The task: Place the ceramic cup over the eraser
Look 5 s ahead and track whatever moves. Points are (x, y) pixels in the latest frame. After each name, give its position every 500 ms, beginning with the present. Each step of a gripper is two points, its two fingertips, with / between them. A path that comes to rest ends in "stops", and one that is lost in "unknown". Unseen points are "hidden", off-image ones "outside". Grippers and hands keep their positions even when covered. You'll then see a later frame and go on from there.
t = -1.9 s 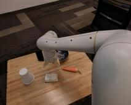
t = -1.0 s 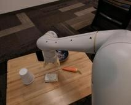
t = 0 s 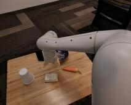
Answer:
robot's right gripper: (45, 68)/(58, 67) (45, 68)/(58, 67) (45, 68)/(58, 67) (45, 68)/(58, 67) (45, 68)/(58, 67) (45, 68)/(58, 67) (41, 68)/(54, 64) (33, 66)/(45, 60) (24, 67)/(35, 58) (17, 67)/(28, 57) (15, 69)/(26, 59)

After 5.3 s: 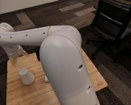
white ceramic cup: (27, 77) (27, 77) (27, 77) (27, 77) (27, 77) (27, 77) (27, 77) (27, 77) (27, 76) (27, 75) (25, 71)
robot's right gripper: (15, 69)/(26, 59) (9, 71)/(19, 60) (6, 74)/(16, 62) (6, 78)/(17, 65) (10, 78)/(21, 66) (13, 80)/(24, 68) (16, 80)/(27, 69) (18, 79)/(29, 68) (21, 77)/(26, 71) (23, 74)/(24, 73) (20, 69)/(21, 68)

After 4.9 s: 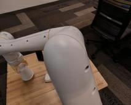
white ceramic cup: (26, 72) (24, 65) (26, 60) (28, 57) (30, 53) (34, 50) (38, 48) (39, 48) (38, 48) (38, 50) (38, 52)
robot's right gripper: (21, 71)/(22, 70) (20, 62)/(20, 61) (20, 59)/(21, 58) (22, 57)/(23, 56) (25, 52)/(26, 51) (30, 47)/(30, 46) (33, 45)/(34, 45) (33, 45)/(34, 45) (33, 46)/(34, 45) (33, 48)/(34, 47) (34, 49)/(35, 48)

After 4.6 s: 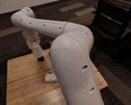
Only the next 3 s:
white ceramic cup: (38, 51) (39, 53) (39, 54) (39, 56) (39, 57) (40, 57) (40, 58)
robot's right gripper: (33, 48)/(34, 47) (35, 49)/(35, 49) (35, 51)/(36, 51) (36, 52)/(36, 52) (36, 54)/(37, 53) (37, 55)/(38, 54) (36, 56)/(39, 53)

